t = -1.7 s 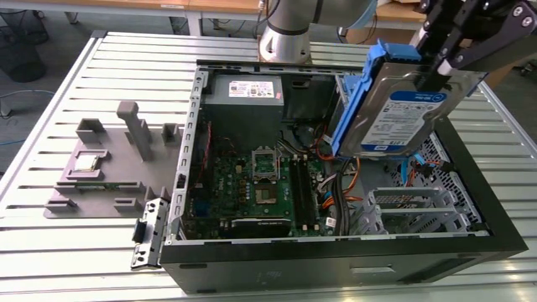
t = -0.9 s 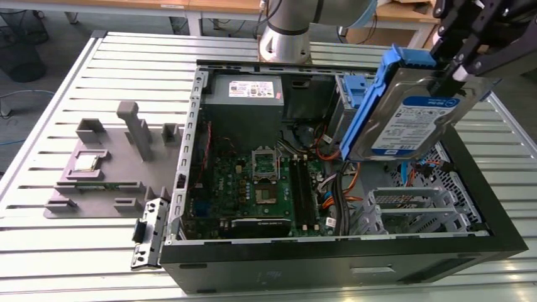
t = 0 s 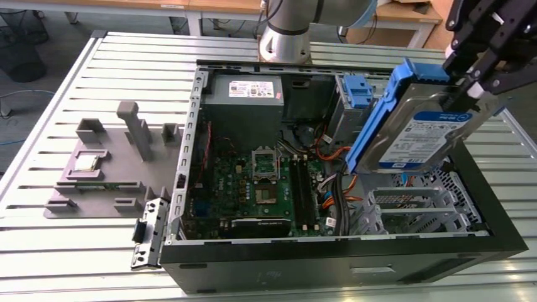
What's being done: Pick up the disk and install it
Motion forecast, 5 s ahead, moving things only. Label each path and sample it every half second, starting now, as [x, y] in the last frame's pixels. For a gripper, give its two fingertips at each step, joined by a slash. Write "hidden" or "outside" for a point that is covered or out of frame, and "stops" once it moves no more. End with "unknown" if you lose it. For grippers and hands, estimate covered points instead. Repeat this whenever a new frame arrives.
hard disk in blue caddy: [422, 120] [426, 128] [429, 133] [432, 135] [441, 136] [447, 138] [451, 141] [450, 145] [450, 148] [453, 152] [455, 155]
gripper: [437, 86]/[448, 106] [443, 95]/[454, 116] [446, 100]/[457, 122] [448, 102]/[459, 123] [457, 104]/[469, 125] [467, 105]/[480, 126] [470, 109]/[482, 130] [466, 114]/[478, 135] [468, 117]/[480, 137] [475, 119]/[487, 139] [472, 124]/[484, 144]

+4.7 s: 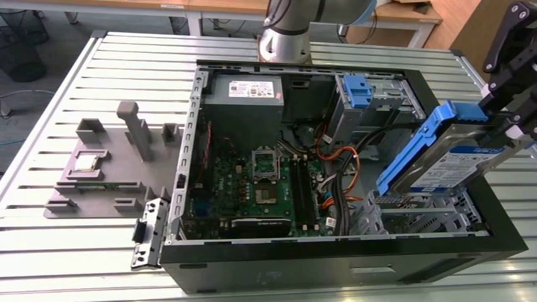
hard disk in blue caddy: [455, 154] [455, 156] [455, 157] [454, 159] [453, 160] [452, 160] [451, 161] [451, 162] stops
gripper: [473, 121]/[485, 141] [473, 124]/[485, 145] [472, 127]/[484, 147] [471, 129]/[482, 149] [470, 130]/[481, 150] [469, 131]/[480, 151] [469, 132]/[479, 152] stops

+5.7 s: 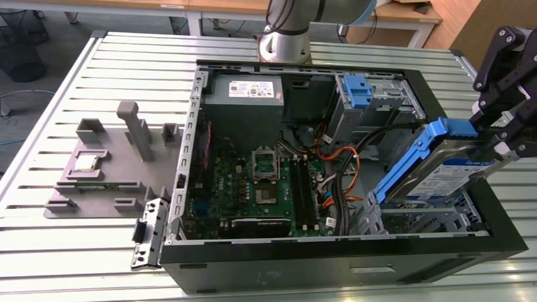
hard disk in blue caddy: [447, 165] [444, 168] [441, 171] [437, 174] [433, 178] [430, 182] [426, 186] [423, 188] [420, 191] [418, 194] [413, 199]
gripper: [465, 135]/[476, 155] [463, 138]/[473, 158] [459, 142]/[469, 161] [454, 147]/[464, 166] [449, 152]/[459, 171] [445, 156]/[454, 175] [441, 161]/[449, 179] [437, 165]/[444, 183] [433, 169]/[440, 187] [429, 173]/[437, 191] [429, 173]/[436, 191]

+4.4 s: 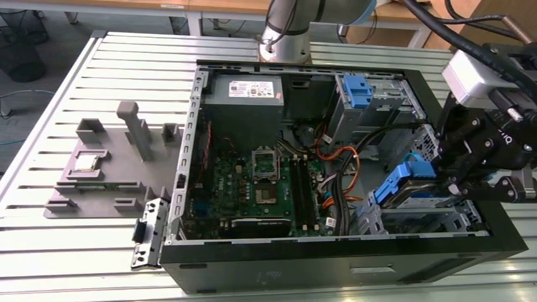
hard disk in blue caddy: [418, 194] [415, 196] [404, 208] stops

